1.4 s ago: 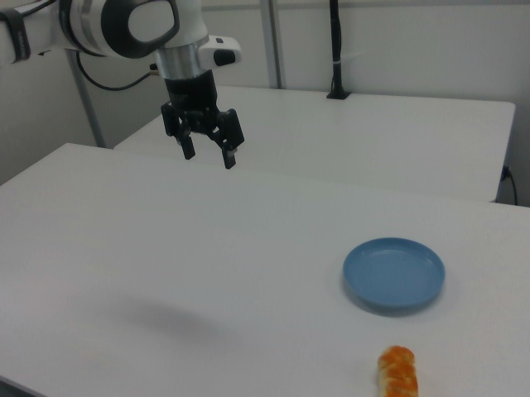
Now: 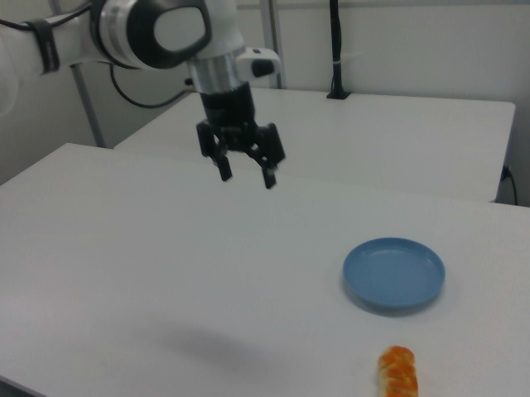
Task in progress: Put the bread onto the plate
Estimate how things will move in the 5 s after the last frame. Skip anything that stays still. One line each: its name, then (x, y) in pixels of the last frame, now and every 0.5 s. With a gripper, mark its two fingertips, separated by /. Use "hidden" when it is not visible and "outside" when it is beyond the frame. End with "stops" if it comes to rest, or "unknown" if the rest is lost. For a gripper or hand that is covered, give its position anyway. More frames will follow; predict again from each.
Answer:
golden bread loaf: (398, 380) (398, 380) (401, 383) (405, 386) (405, 382) (396, 342) (394, 309) (392, 276) (391, 263) stops
gripper: (269, 186)/(228, 179) (364, 262)/(308, 264) (415, 334)/(360, 335) (435, 374)/(379, 373) (422, 385)/(396, 384) (399, 335)/(388, 333) (379, 251)/(372, 248) (385, 255)/(379, 252) (399, 266)/(381, 258) (410, 244)/(373, 230) (314, 189)/(279, 173)

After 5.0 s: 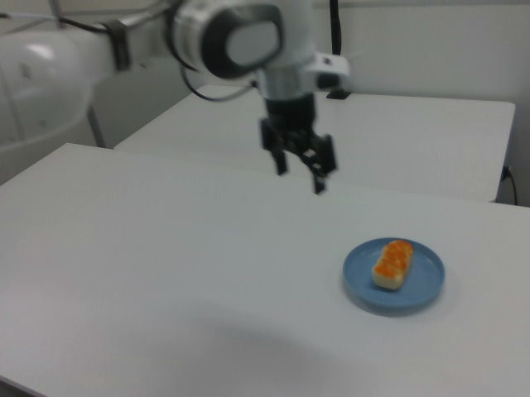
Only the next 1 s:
gripper: (319, 192)/(284, 175) (221, 159)/(188, 146) (202, 156)/(163, 149)

